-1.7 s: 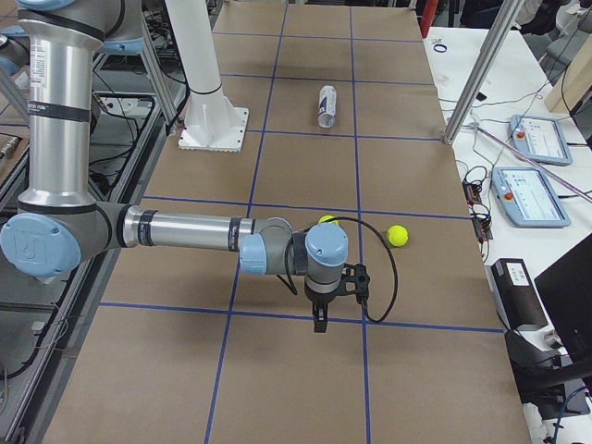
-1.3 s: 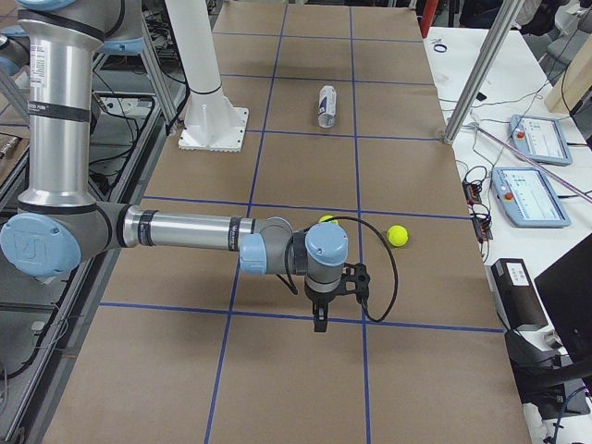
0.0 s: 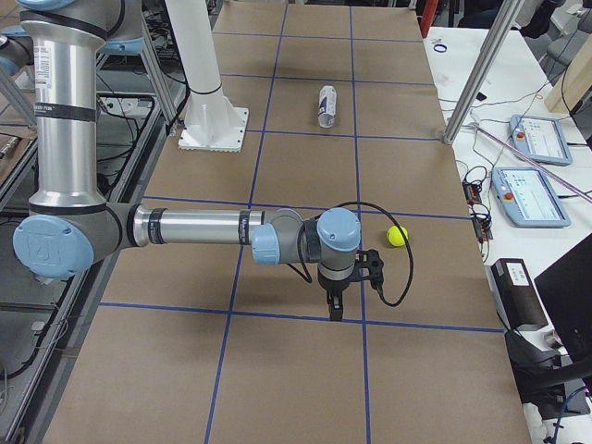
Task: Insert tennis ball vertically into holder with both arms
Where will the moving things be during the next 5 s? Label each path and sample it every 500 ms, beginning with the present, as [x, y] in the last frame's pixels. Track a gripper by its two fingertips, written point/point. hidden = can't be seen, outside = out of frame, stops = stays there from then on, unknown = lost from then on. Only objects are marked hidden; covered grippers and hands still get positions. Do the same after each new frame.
robot's left gripper: outside outside/[346, 1] [365, 4]/[357, 11] [372, 25]/[361, 31] [374, 52]/[358, 58] [372, 70]/[353, 79] [353, 83]/[332, 89] [342, 93]/[322, 98] [340, 100]/[320, 104] [339, 105]/[319, 109] [341, 111]/[321, 115]

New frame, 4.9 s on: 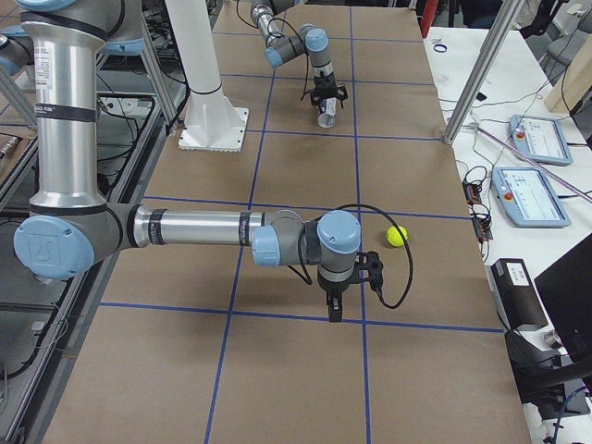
clear tennis ball can: [327, 106] [327, 108] [328, 109] [328, 110] [329, 111] [329, 112] [331, 110] [335, 105] [338, 100] [343, 96] [349, 98]
robot's left gripper: [340, 109]/[321, 113] [339, 115]/[319, 119] [337, 116]/[317, 119] [337, 117]/[318, 120] [338, 119]/[319, 123] [337, 121]/[321, 124] [344, 111]/[328, 116] [351, 98]/[332, 104] [351, 94]/[332, 99] [355, 83]/[336, 88] [361, 83]/[344, 88]

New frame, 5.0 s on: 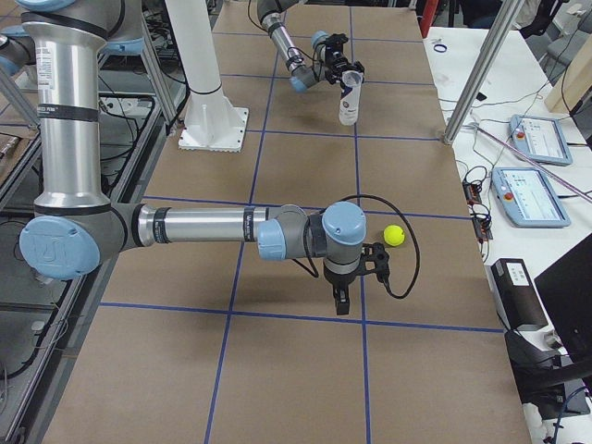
clear tennis ball can: [350, 98] [346, 104] [342, 110] stops
robot's left gripper: [361, 83]/[344, 89] [359, 92]/[343, 96] [354, 97]/[338, 100] [359, 94]/[343, 99] stops
robot's right gripper: [336, 277]/[341, 309] [338, 276]/[342, 308] [339, 275]/[344, 307] [340, 275]/[344, 306] [341, 274]/[345, 306] [341, 274]/[346, 306] [341, 266]/[346, 297] [344, 240]/[346, 268] [347, 211]/[343, 234] [339, 207]/[335, 228] [331, 215]/[329, 235]

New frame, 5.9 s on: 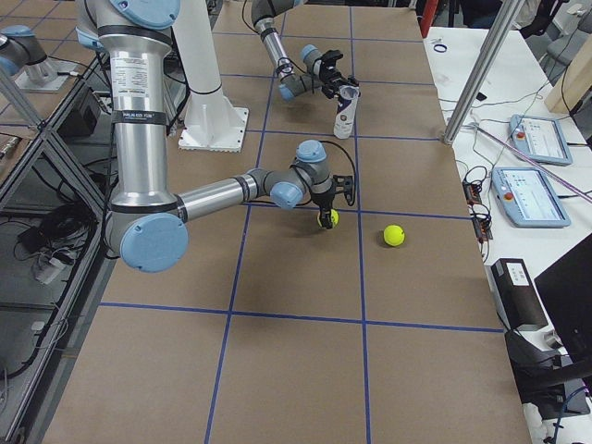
yellow tennis ball: [328, 218] [339, 167] [349, 120] [355, 84] [356, 70] [352, 73] [349, 78] [347, 84] [346, 88] stops
robot's right gripper: [331, 213]/[330, 228] [342, 167]/[339, 181] [353, 114]/[348, 126] [361, 76]/[354, 88] [363, 65]/[355, 76] [357, 71]/[349, 82] [353, 79]/[345, 89] [351, 80]/[343, 90] [351, 76]/[342, 90] [351, 75]/[342, 89] [354, 77]/[347, 92]

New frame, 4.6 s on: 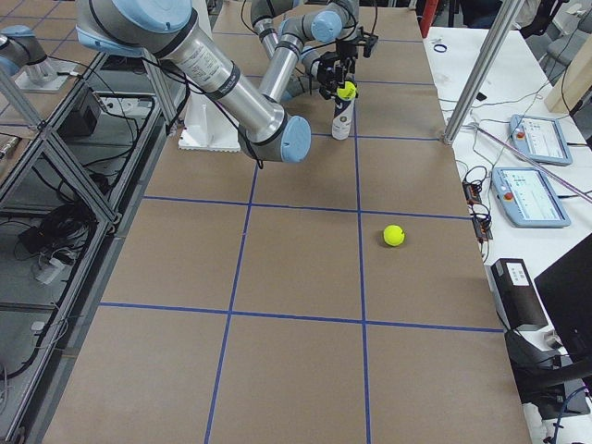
yellow tennis ball: [394, 235] [394, 235] [394, 235] [394, 235] [394, 235] [394, 235] [394, 234] [394, 234] [387, 196] [378, 151] [368, 110]
robot's right gripper: [351, 75]/[343, 89] [356, 79]/[349, 95] [375, 106]/[374, 123] [396, 158]/[401, 179] [407, 207]/[414, 230] [395, 221]/[402, 242] [390, 224]/[397, 245] [387, 228]/[393, 244] [392, 207]/[396, 222] [385, 154]/[384, 169] [367, 99]/[362, 113]

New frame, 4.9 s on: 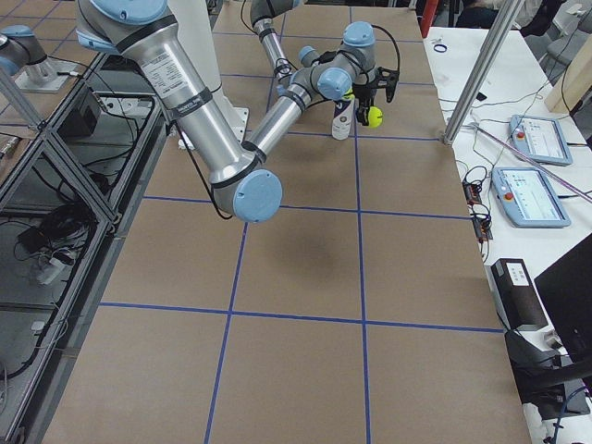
yellow tennis ball: [372, 117] [358, 89] [348, 70] [347, 74] [346, 77] [346, 81] [346, 85] [346, 88] stops
robot's right gripper: [370, 110]/[366, 125] [357, 73]/[350, 86] [345, 65]/[338, 76] [344, 71]/[336, 82] [347, 73]/[341, 83] [346, 77]/[339, 87] [346, 78]/[339, 87] [346, 73]/[338, 86] [347, 71]/[338, 85] [346, 71]/[339, 85] [346, 80]/[344, 84]

